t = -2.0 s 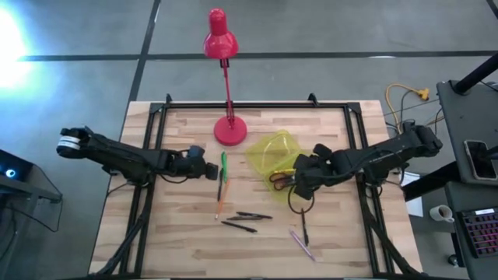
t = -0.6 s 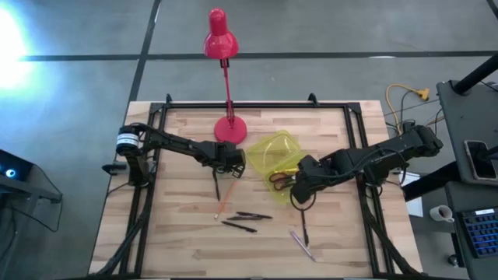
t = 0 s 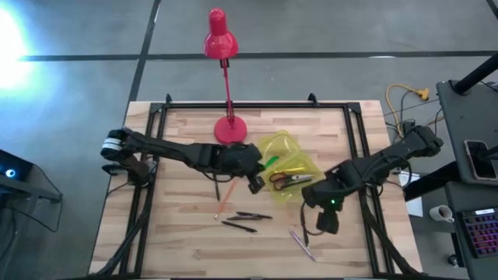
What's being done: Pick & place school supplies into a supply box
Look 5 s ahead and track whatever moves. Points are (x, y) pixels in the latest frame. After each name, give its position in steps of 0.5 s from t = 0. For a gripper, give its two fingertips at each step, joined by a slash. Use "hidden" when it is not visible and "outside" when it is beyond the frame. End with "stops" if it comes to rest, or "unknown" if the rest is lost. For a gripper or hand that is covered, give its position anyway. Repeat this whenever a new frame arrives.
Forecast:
green marker: (267, 166) (271, 167) (276, 168) stops
black pen: (304, 227) (304, 227) (304, 227) (304, 227) (304, 227) (304, 227) hidden hidden hidden (279, 174) (279, 174)
robot's left gripper: (263, 166)/(264, 167) (285, 171)/(286, 172) (277, 169)/(279, 172) (238, 169)/(241, 171) (212, 180)/(215, 180) (209, 180)/(212, 180) (209, 180)/(212, 180) (209, 180)/(212, 181) (209, 180)/(212, 181) (211, 180)/(214, 181) (227, 178)/(229, 179)
robot's right gripper: (325, 226)/(326, 218) (337, 238)/(339, 229) (334, 234)/(336, 225) (324, 228)/(328, 220) (310, 216)/(315, 210) (302, 232)/(309, 230) (302, 229)/(307, 228) (318, 222)/(318, 222) (297, 175)/(298, 176) (290, 169)/(293, 172) (322, 174)/(328, 173)

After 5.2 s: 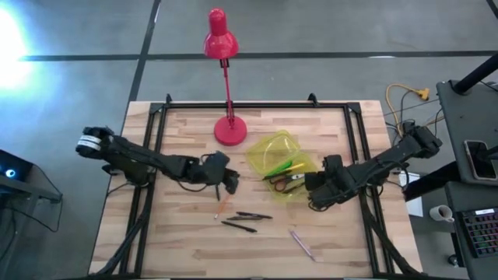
robot's left gripper: (237, 174)/(239, 175) (262, 183)/(263, 186) (262, 181)/(263, 184) (252, 174)/(253, 177) (219, 180)/(222, 180) (209, 184)/(218, 186) (210, 184)/(218, 186) (210, 184)/(218, 187) stops
robot's right gripper: (323, 175)/(329, 175) (324, 181)/(331, 180) (327, 184)/(333, 184) (327, 185)/(333, 185) (326, 184)/(332, 184) (323, 188)/(329, 187) (312, 246)/(314, 240) (302, 255)/(306, 247) (306, 245)/(307, 244) (315, 207)/(315, 206) (303, 174)/(302, 173)

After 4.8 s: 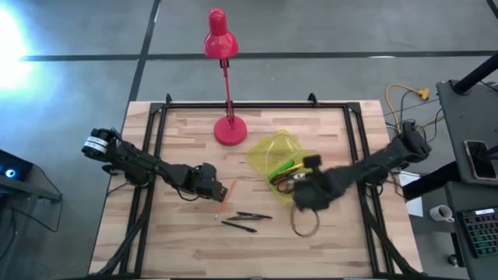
black pen: (216, 185) (216, 185) (216, 185) (216, 185) (230, 176) (242, 168) hidden hidden (280, 170) stops
robot's left gripper: (211, 186)/(219, 189) (216, 186)/(224, 189) (211, 182)/(220, 182) (209, 179)/(215, 180) (211, 178)/(212, 178) (256, 160)/(256, 160) (295, 163)/(295, 163) (280, 166)/(283, 170) (237, 168)/(242, 173) (224, 182)/(229, 185) (223, 185)/(228, 188)
robot's right gripper: (308, 181)/(308, 181) (307, 175)/(304, 171) (310, 177)/(312, 168) (310, 176)/(314, 167) (308, 176)/(313, 168) (319, 156)/(325, 151) (332, 163)/(337, 158) (330, 168)/(335, 163) (324, 170)/(329, 165) (312, 176)/(316, 170) (290, 201)/(291, 194)

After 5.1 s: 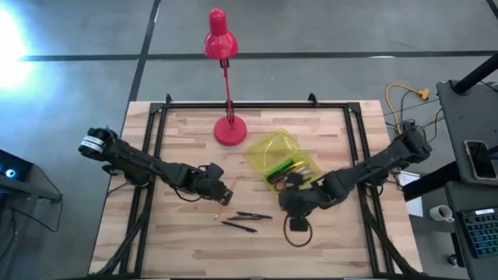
green marker: (279, 167) (279, 167) (279, 167) (279, 167) (279, 167) (279, 167) (279, 167) (279, 167) (279, 167) (286, 168) (293, 169)
black pen: (281, 173) (281, 173) (281, 173) (281, 173) (281, 173) (281, 173) (281, 173) (281, 173) (281, 173) (289, 174) (297, 174)
lilac pen: (290, 175) (290, 175) (290, 175) (290, 175) (290, 175) (290, 175) (290, 175) (290, 175) (290, 175) (298, 175) (305, 174)
black pen: (280, 170) (280, 170) (280, 170) (280, 170) (280, 170) (280, 170) (280, 170) (280, 170) (280, 170) (288, 171) (296, 172)
black pen: (254, 215) (254, 215) (257, 210) (260, 205) hidden hidden hidden (295, 186) (295, 186) (304, 184) (313, 183)
orange pencil: (226, 199) (226, 199) (226, 199) (226, 199) (226, 199) (226, 199) (226, 199) (225, 199) (225, 199) (242, 196) (258, 193)
yellow plastic supply box: (282, 165) (282, 165) (282, 165) (282, 165) (282, 165) (282, 165) (282, 165) (282, 165) (282, 165) (288, 165) (295, 165)
scissors: (289, 178) (289, 178) (289, 178) (289, 178) (289, 178) (289, 178) (289, 178) (289, 178) (289, 178) (297, 178) (305, 179)
robot's left gripper: (222, 187)/(227, 191) (215, 192)/(219, 197) (211, 191)/(215, 196) (210, 191)/(213, 196) (210, 191)/(213, 196) (210, 191)/(214, 196) (217, 192)/(222, 196) (223, 191)/(228, 194) (223, 193)/(228, 197) (230, 192)/(230, 192) (270, 177)/(270, 177)
robot's right gripper: (282, 209)/(281, 201) (266, 224)/(266, 217) (265, 222)/(266, 215) (267, 214)/(268, 213) (300, 177)/(300, 177) (307, 173)/(307, 172) (307, 172)/(306, 168) (309, 172)/(308, 163) (309, 174)/(310, 165) (335, 194)/(338, 185) (348, 209)/(354, 202)

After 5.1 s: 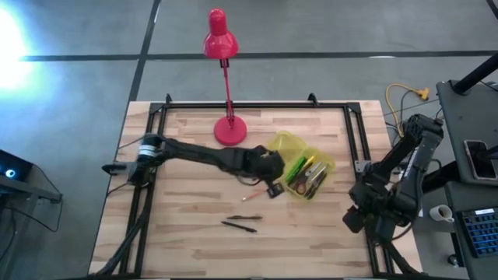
orange pencil: (261, 192) (262, 191) (262, 190) (262, 190) hidden (242, 181) (232, 173) (240, 183) stops
robot's left gripper: (277, 172)/(277, 173) (261, 188)/(261, 188) (250, 189)/(252, 195) (247, 188)/(249, 195) (251, 197)/(251, 198) (228, 196)/(228, 196) (216, 181)/(216, 181) (239, 176)/(239, 176) (233, 185)/(234, 188) (224, 190)/(226, 194) (220, 191)/(222, 195)
robot's right gripper: (348, 210)/(354, 204) (346, 217)/(352, 211) (346, 218)/(353, 212) (345, 218)/(353, 213) (345, 221)/(352, 215) (345, 221)/(352, 215) (334, 216)/(341, 211) (333, 205)/(340, 201) (329, 211)/(336, 206) (308, 201)/(314, 196) (279, 171)/(284, 164)

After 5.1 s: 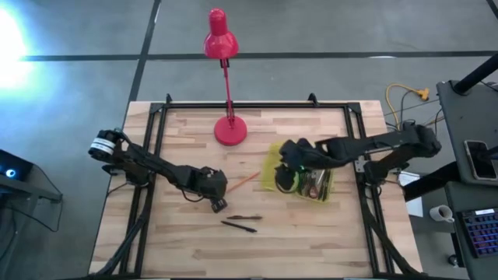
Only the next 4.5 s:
robot's left gripper: (220, 191)/(222, 195) (213, 192)/(213, 193) (209, 191)/(209, 191) (213, 188)/(213, 188) (213, 188)/(213, 189) (214, 186)/(214, 186) (213, 186)/(214, 186) (212, 187)/(213, 187) (212, 184)/(217, 190) (214, 188)/(217, 195)
robot's right gripper: (276, 169)/(280, 162) (260, 180)/(263, 172) (256, 175)/(257, 171) stops

